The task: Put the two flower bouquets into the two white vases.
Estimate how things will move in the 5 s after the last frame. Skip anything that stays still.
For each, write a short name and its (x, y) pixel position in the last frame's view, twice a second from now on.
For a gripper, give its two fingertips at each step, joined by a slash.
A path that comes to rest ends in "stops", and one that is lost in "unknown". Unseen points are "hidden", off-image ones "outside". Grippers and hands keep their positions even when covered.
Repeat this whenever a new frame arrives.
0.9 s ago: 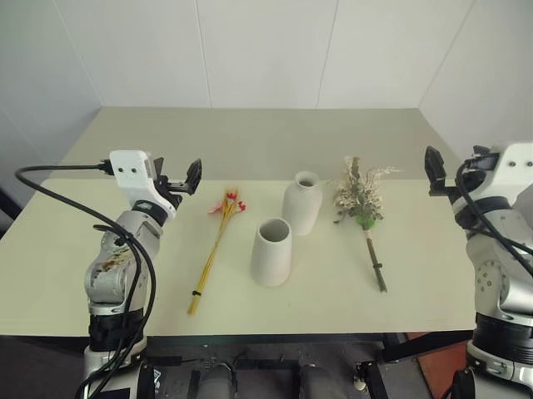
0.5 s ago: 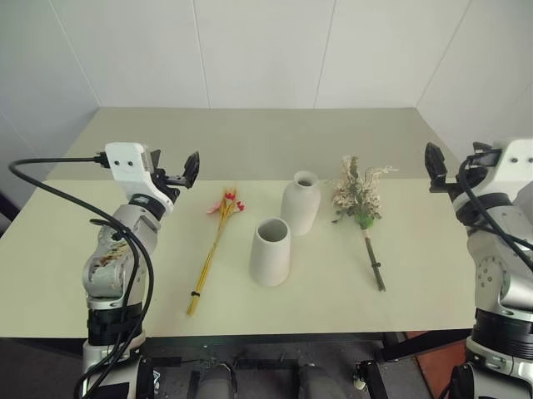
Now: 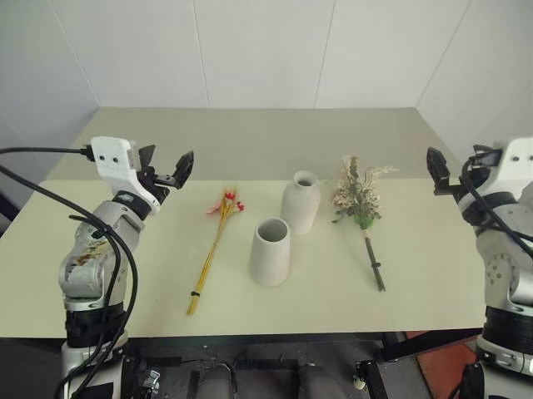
cream and green dried flower bouquet: (361, 212) (361, 212) (361, 212) (361, 212) (366, 181) (371, 76) (357, 55) (337, 60) (318, 65) (318, 91) (319, 105)
left gripper: (155, 145)/(192, 150) (202, 147)/(225, 176) (212, 158)/(225, 191) (222, 169)/(226, 206) (210, 167)/(219, 203) (201, 163)/(214, 197) (197, 164)/(211, 198) (195, 166)/(208, 201) (192, 168)/(205, 204) stops
right gripper: (429, 147)/(475, 145) (397, 190)/(435, 183) (371, 216)/(399, 204) (346, 242)/(363, 226) (361, 210)/(369, 204) (353, 103)/(364, 103) (335, 84)/(349, 86) (317, 91)/(332, 93) (298, 99)/(315, 100) (294, 129)/(310, 129) (289, 150)/(315, 144)

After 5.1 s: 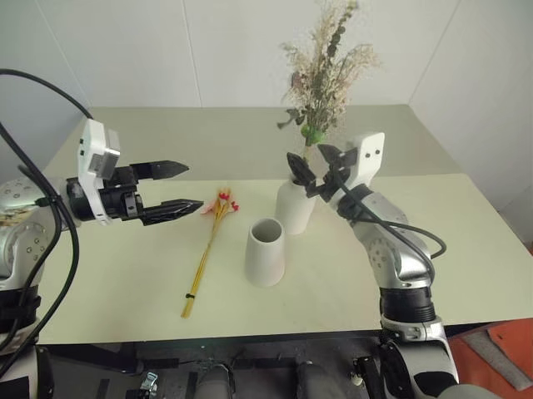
cream and green dried flower bouquet: (319, 106) (316, 106) (316, 106) (300, 119) (300, 119) (299, 119) (301, 120) stops
yellow-stemmed bouquet with pink flowers: (212, 245) (212, 245) (212, 245) (212, 245) (212, 245) (212, 245) (202, 239) (180, 129) (231, 62) (281, 90) (297, 160)
left gripper: (189, 169)/(203, 203) (189, 167)/(205, 201) (190, 167)/(205, 202) (188, 170)/(203, 204) (178, 182)/(198, 210) (208, 230)/(222, 246) (202, 235)/(207, 239) (183, 150)/(174, 185) (242, 59)/(238, 73) (291, 116)/(286, 126) (291, 170)/(298, 176)
right gripper: (287, 153)/(317, 145) (288, 164)/(317, 155) (282, 145)/(306, 141) (294, 140)/(302, 138) (324, 187)/(344, 175) (346, 204)/(356, 170) (358, 217)/(364, 176) (371, 237)/(373, 196) (378, 244)/(381, 206) stops

